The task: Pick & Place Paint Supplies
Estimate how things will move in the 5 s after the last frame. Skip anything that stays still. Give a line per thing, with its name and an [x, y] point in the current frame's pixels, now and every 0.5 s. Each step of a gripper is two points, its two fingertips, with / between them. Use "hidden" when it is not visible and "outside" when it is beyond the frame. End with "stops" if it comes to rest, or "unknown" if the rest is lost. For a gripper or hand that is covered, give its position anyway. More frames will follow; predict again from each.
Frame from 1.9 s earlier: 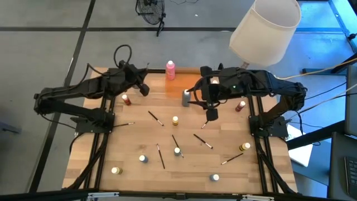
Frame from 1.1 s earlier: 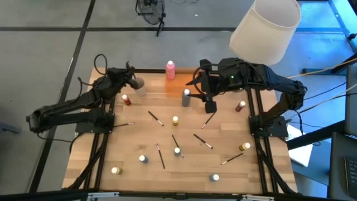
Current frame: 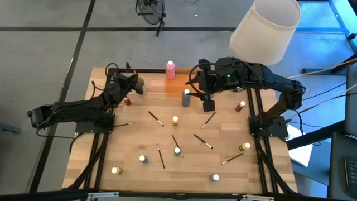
thin paintbrush: [137, 77] [138, 78] [138, 78] [139, 83] hidden hidden hidden [139, 86] stops
robot's left gripper: [138, 74]/[138, 74] [139, 75]/[139, 75] [139, 75]/[140, 76] [138, 76]/[141, 78] [139, 75]/[144, 77] [141, 73]/[145, 77] [145, 78]/[148, 83] [135, 94]/[138, 99] [136, 112]/[138, 117] [139, 118]/[141, 123] [118, 109]/[122, 112]
robot's right gripper: [186, 94]/[185, 85] [186, 94]/[185, 84] [186, 94]/[185, 84] [186, 94]/[185, 84] [186, 94]/[185, 84] [186, 95]/[185, 85] [186, 98]/[186, 89] [187, 107]/[186, 97] [190, 119]/[187, 109] [193, 135]/[190, 126] [180, 127]/[178, 118]

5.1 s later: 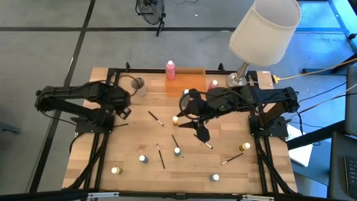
robot's left gripper: [118, 107]/[122, 110] [118, 99]/[123, 102] [117, 97]/[123, 101] [119, 96]/[126, 101] [117, 98]/[125, 103] [112, 105]/[119, 109] [112, 110]/[119, 114] [110, 111]/[117, 115] [110, 111]/[117, 115] [111, 112]/[117, 117] [111, 109]/[117, 115]
robot's right gripper: [178, 127]/[177, 117] [171, 128]/[170, 118] [170, 128]/[170, 118] [170, 125]/[169, 116] [170, 123]/[170, 113] [193, 101]/[198, 94] [205, 89]/[211, 85] [208, 90]/[218, 84] [213, 89]/[223, 84] [210, 86]/[221, 81] [209, 83]/[220, 81]

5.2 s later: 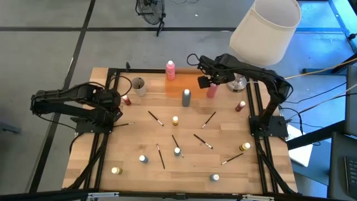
large red paint bottle: [213, 89] [213, 89] [213, 89] [213, 89] [212, 89] [212, 89] [213, 88] [214, 86] [215, 85] [204, 78] [191, 72]
robot's right gripper: [209, 85]/[219, 83] [208, 86]/[218, 83] [210, 85]/[220, 83] [210, 85]/[219, 83] [210, 85]/[217, 83] [210, 84]/[215, 83] [211, 84]/[215, 83] [212, 84]/[216, 83] [212, 82]/[216, 80] [210, 75]/[215, 73] [192, 66]/[196, 65]

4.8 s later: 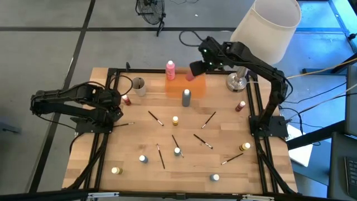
large red paint bottle: [194, 73] [187, 71] [193, 70] [196, 71] [199, 72] stops
robot's right gripper: [198, 69]/[202, 67] [190, 67]/[194, 65] [194, 66]/[197, 65] [198, 67]/[201, 65] [200, 67]/[204, 65] [201, 66]/[205, 64] [201, 66]/[205, 64] [200, 67]/[204, 66] [198, 67]/[205, 65] stops

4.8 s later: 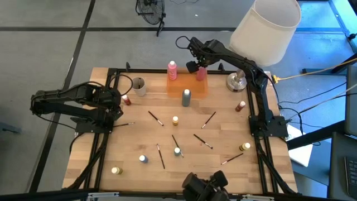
robot's left gripper: [115, 101]/[120, 108] [115, 102]/[120, 109] [115, 102]/[121, 108] [119, 105]/[125, 111] [119, 105]/[125, 111] [122, 104]/[126, 111] [127, 104]/[129, 113] [126, 112]/[127, 121] [128, 112]/[128, 121] stops
robot's right gripper: [196, 69]/[205, 65] [197, 60]/[206, 56] [176, 64]/[183, 56] [168, 95]/[173, 85] [186, 123]/[194, 119] [194, 141]/[203, 138] [204, 154]/[212, 149] [211, 156]/[217, 149] [206, 149]/[212, 142] [209, 145]/[212, 137] [212, 145]/[215, 137]

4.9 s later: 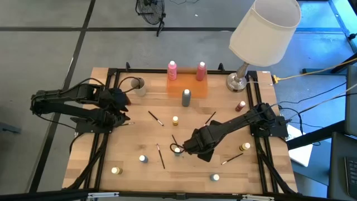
robot's left gripper: [128, 112]/[130, 119] [128, 110]/[130, 117] [130, 108]/[133, 115] [130, 108]/[133, 115] [130, 108]/[133, 116] [130, 109]/[133, 116] [130, 112]/[133, 119] [131, 115]/[134, 122] stops
robot's right gripper: [210, 146]/[214, 138] [216, 143]/[219, 134] [218, 144]/[221, 136] [212, 151]/[216, 143] [211, 151]/[215, 143] [211, 152]/[215, 145] [211, 152]/[215, 145] [210, 153]/[213, 146] [210, 151]/[213, 145] [212, 147]/[213, 145] [212, 146]/[212, 145]

